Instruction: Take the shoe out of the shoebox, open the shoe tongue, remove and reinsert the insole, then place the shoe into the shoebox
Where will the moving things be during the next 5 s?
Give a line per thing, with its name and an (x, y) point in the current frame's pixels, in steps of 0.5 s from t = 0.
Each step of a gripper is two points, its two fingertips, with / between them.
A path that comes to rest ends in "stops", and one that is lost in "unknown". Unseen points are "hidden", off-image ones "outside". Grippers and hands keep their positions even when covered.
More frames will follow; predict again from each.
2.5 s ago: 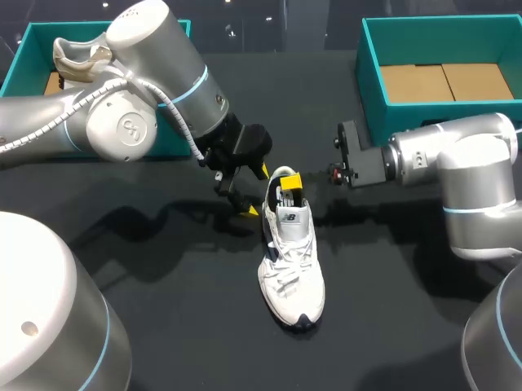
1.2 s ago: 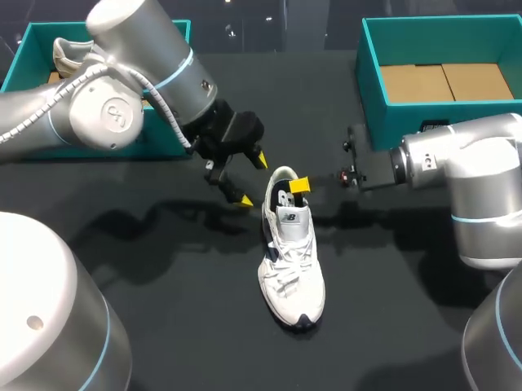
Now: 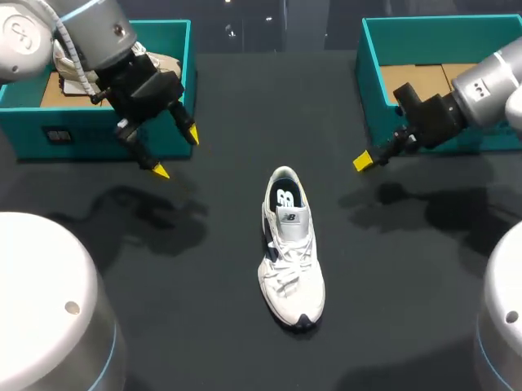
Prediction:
robot's left gripper: (192, 147)/(167, 178) (164, 132)/(133, 160) (143, 118)/(108, 144) (128, 113)/(90, 138) (112, 98)/(69, 119) stops
robot's right gripper: (355, 169)/(358, 170) (363, 165)/(364, 165) (346, 164)/(346, 164) (332, 173)/(332, 173) (313, 181)/(313, 181) (311, 189)/(311, 189) (292, 184)/(292, 184) (284, 197)/(284, 197) (286, 200)/(286, 200) (282, 211)/(282, 211) (283, 203)/(283, 203)

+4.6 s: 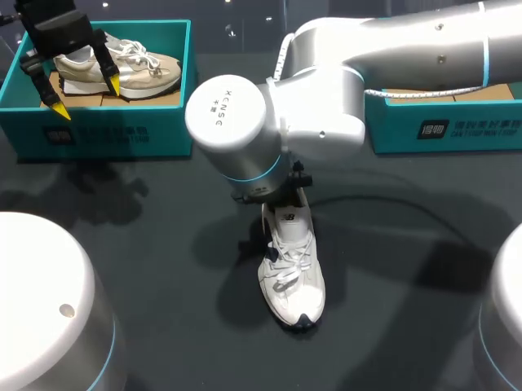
robot's right gripper: (282, 207)/(282, 207) (285, 207)/(285, 207) (291, 213)/(291, 213) (295, 217)/(295, 217) (286, 221)/(286, 221) (278, 209)/(278, 209) (282, 212)/(288, 211) (276, 222)/(297, 218) (274, 222)/(300, 218) (266, 226)/(309, 219) (269, 226)/(313, 219)

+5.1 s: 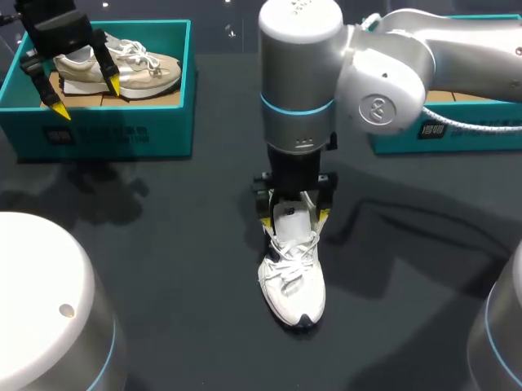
robot's right gripper: (269, 226)/(314, 220) (276, 239)/(317, 235) (293, 257)/(318, 255) (289, 246)/(311, 243) (277, 232)/(295, 229) (279, 226)/(289, 225) (273, 214)/(287, 209) (274, 192)/(294, 172) (276, 204)/(287, 165) (274, 193)/(273, 154) (274, 195)/(271, 158)

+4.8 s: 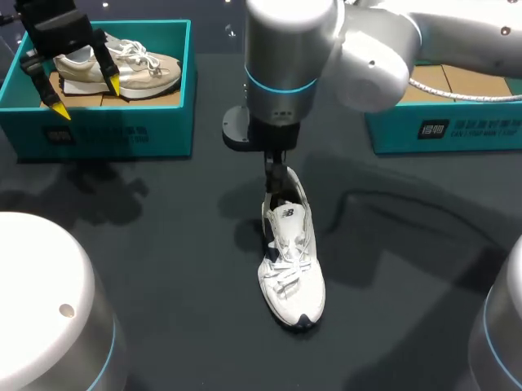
white sneaker with navy trim: (291, 249) (291, 249) (291, 249) (293, 248) (297, 236) (321, 205) (351, 170) (381, 134) (411, 103) (456, 66) (482, 50)
robot's right gripper: (272, 194)/(270, 156) (279, 195)/(276, 163) (281, 196)/(279, 173) (282, 197)/(281, 184) (285, 185)/(284, 179) (307, 150)/(307, 144) (314, 138)/(314, 132) (370, 73)/(369, 67) (400, 37)/(399, 31) (450, 7)/(450, 1) outside

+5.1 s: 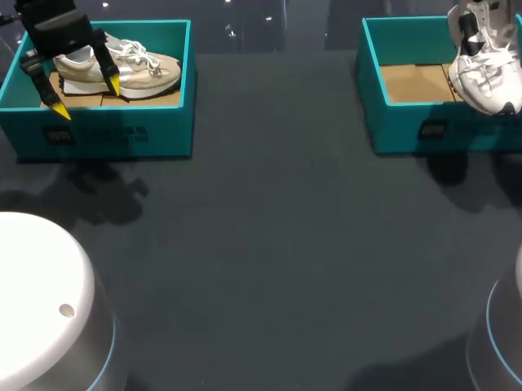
white sneaker with navy trim: (486, 48) (501, 39) (495, 33) (475, 30) (475, 34) (469, 49) (464, 66) (459, 83) (453, 95) (454, 99) (454, 103)
robot's right gripper: outside outside outside outside outside outside outside outside (517, 90)/outside (515, 101)/(520, 100) (514, 101)/(520, 100)

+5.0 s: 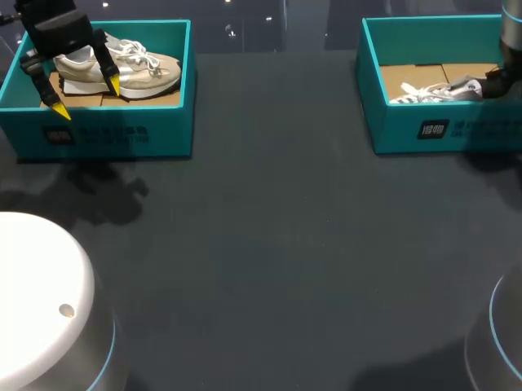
robot's left gripper: (112, 98)/(70, 119) (112, 98)/(70, 119) (112, 98)/(70, 119) (112, 98)/(70, 119) (112, 98)/(70, 119) (112, 98)/(70, 119) (71, 74)/(22, 85) (56, 54)/(8, 62) (42, 44)/outside (38, 32)/outside (56, 38)/(16, 38)
robot's right gripper: (514, 101)/(520, 100) (509, 109)/(519, 107) (498, 106)/outside (498, 79)/outside (498, 62)/outside (497, 59)/outside stops

